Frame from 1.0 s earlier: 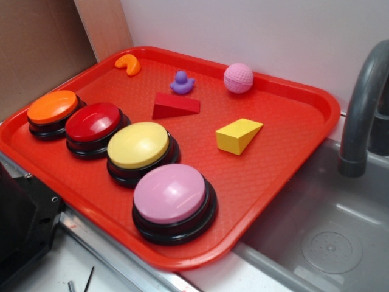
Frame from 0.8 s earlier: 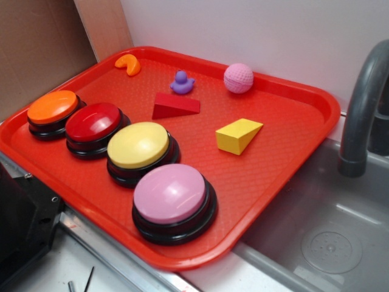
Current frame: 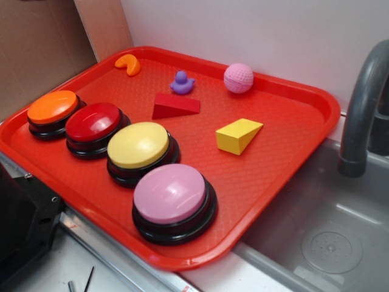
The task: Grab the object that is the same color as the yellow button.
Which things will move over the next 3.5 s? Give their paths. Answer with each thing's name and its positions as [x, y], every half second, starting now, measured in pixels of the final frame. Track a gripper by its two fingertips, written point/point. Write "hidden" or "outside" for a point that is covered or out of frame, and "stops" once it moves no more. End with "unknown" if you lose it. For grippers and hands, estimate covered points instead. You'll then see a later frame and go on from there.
yellow wedge block: [238, 135] [238, 135] [238, 135] [238, 135] [238, 135] [232, 125] [199, 82] [158, 2]
robot's right gripper: [51, 2]/outside [151, 57]/[203, 54] [195, 105]/[247, 109] [207, 126]/[256, 132] [220, 139]/[260, 145] [225, 138]/[259, 143] [194, 90]/[229, 94] outside

